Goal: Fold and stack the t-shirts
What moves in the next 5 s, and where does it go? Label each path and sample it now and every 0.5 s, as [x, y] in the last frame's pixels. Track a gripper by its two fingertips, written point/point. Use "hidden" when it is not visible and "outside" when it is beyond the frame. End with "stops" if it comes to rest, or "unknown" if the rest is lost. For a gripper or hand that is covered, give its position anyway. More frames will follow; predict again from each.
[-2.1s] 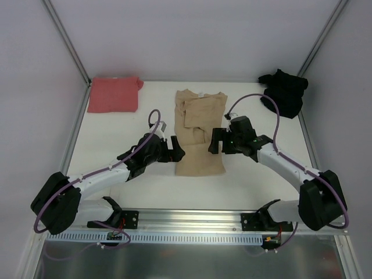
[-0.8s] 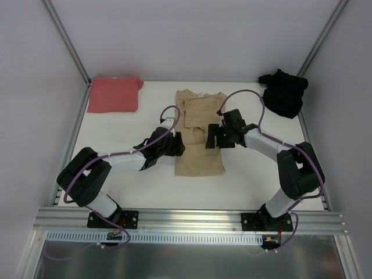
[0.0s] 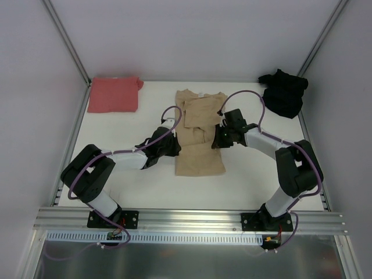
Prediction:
tan t-shirt: [200, 133] [200, 133] [199, 131] [200, 130] [200, 129] [200, 129] [200, 129] [200, 130] [200, 133] [201, 140] [199, 154]
robot's left gripper: [180, 147]/[181, 147] [180, 143]/[180, 143] [178, 134]/[178, 134] [178, 130]/[178, 130] [172, 127]/[188, 128] [161, 136]/[179, 137] [168, 163]/[182, 164] [175, 161]/[187, 160] [180, 165]/[180, 165] [183, 176]/[183, 176] [183, 193]/[184, 193]
robot's right gripper: [213, 146]/[213, 146] [215, 144]/[215, 144] [215, 140]/[216, 140] [215, 131]/[215, 131] [207, 135]/[223, 136] [216, 139]/[234, 139] [215, 165]/[231, 167] [208, 161]/[221, 163] [213, 164]/[213, 164] [215, 177]/[215, 177] [218, 190]/[218, 190]

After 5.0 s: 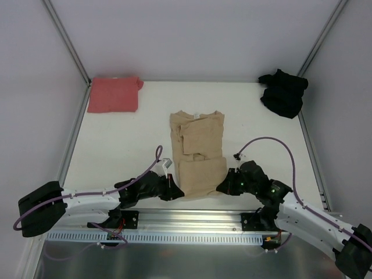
tan t-shirt: [199, 155] [198, 150] [197, 144] [197, 139] [197, 137] [198, 137] [198, 137] [197, 134] [195, 132] [194, 128] [195, 128]
robot's left gripper: [183, 193]/[184, 193] [184, 178]/[184, 178] [183, 160]/[183, 161] [177, 136]/[178, 136] [170, 125]/[188, 123] [162, 117]/[180, 115] [163, 135]/[179, 134] [162, 136]/[179, 136] [162, 139]/[178, 139] [161, 140]/[178, 140] [161, 130]/[178, 131]
robot's right gripper: [218, 188]/[218, 188] [217, 178]/[217, 178] [216, 159]/[216, 159] [214, 135]/[214, 135] [205, 121]/[220, 124] [213, 113]/[229, 115] [190, 131]/[205, 132] [183, 132]/[197, 134] [185, 116]/[200, 119] [189, 115]/[202, 118] [192, 117]/[206, 119]

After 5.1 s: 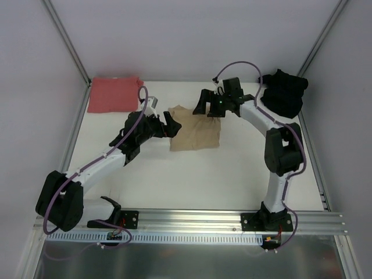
tan t-shirt: [195, 128] [195, 128] [195, 128] [194, 128] [194, 128] [194, 128] [194, 128] [194, 128] [204, 141] [221, 158] [223, 160]
robot's left gripper: [164, 123]/[180, 125] [185, 112]/[200, 113] [184, 115]/[199, 115] [180, 117]/[194, 116] [170, 109]/[185, 111] [163, 139]/[176, 135] [159, 138]/[171, 136] [149, 149]/[162, 149] [144, 156]/[158, 156] [143, 160]/[157, 160] [144, 162]/[156, 164]
robot's right gripper: [194, 113]/[208, 115] [207, 122]/[223, 122] [210, 130]/[225, 130] [211, 135]/[227, 136] [212, 141]/[227, 142] [209, 144]/[224, 146] [185, 131]/[200, 133] [177, 124]/[190, 128] [188, 137]/[203, 141] [206, 156]/[224, 159] [202, 168]/[221, 159]

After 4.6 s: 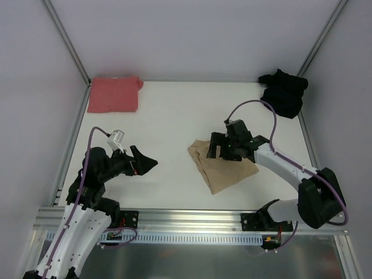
robot's left gripper: [143, 160]/[157, 160] [144, 163]/[157, 164] [150, 166]/[164, 165] [165, 160]/[181, 161] [169, 162]/[184, 162] [181, 171]/[195, 170] [190, 168]/[204, 167] [193, 167]/[207, 164] [189, 168]/[203, 163] [193, 166]/[205, 160] [197, 167]/[208, 161]
robot's right gripper: [207, 156]/[225, 158] [203, 175]/[222, 165] [215, 187]/[233, 178] [206, 189]/[224, 180] [211, 185]/[214, 183] stops

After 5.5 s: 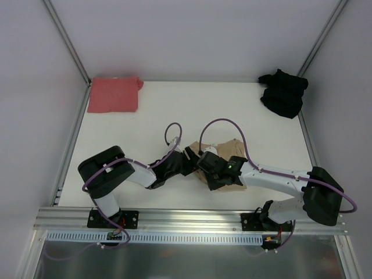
tan t-shirt: [220, 164] [221, 166] [219, 167] [213, 167] [196, 155] [191, 135] [181, 115] [164, 103] [153, 96] [149, 92] [137, 87]
robot's left gripper: [199, 166]/[206, 162] [204, 163]/[206, 162] [204, 164]/[205, 163] [197, 160]/[198, 160] [179, 148]/[180, 147] [176, 125]/[177, 125] [166, 109]/[167, 108] [150, 94]/[151, 94] [137, 86]/[138, 85] [138, 81]/[139, 81] [129, 77]/[130, 77]
robot's right gripper: [210, 186]/[212, 185] [210, 187]/[212, 186] [201, 189]/[220, 182] [215, 178]/[235, 172] [230, 179]/[250, 173] [232, 182]/[252, 177] [227, 185]/[246, 179] [224, 186]/[244, 180] [221, 186]/[240, 181] stops

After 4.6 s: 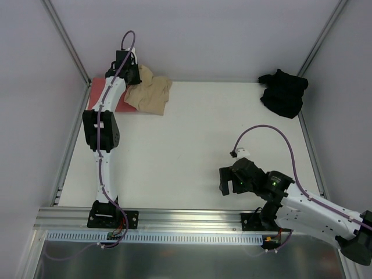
tan t-shirt: [148, 92] [136, 87] [129, 84] [124, 79] [124, 76] [125, 74] [131, 70] [131, 68] [128, 72] [124, 82] [119, 87]
robot's left gripper: [138, 81]/[139, 81] [127, 76]/[128, 76] [121, 72]/[122, 72] [116, 66]/[117, 66] [115, 65]/[116, 65] [119, 61]/[119, 61] [127, 58]/[127, 58] [127, 55]/[128, 54] [120, 61]/[121, 61] [117, 71]/[118, 71] [108, 80]/[109, 79]

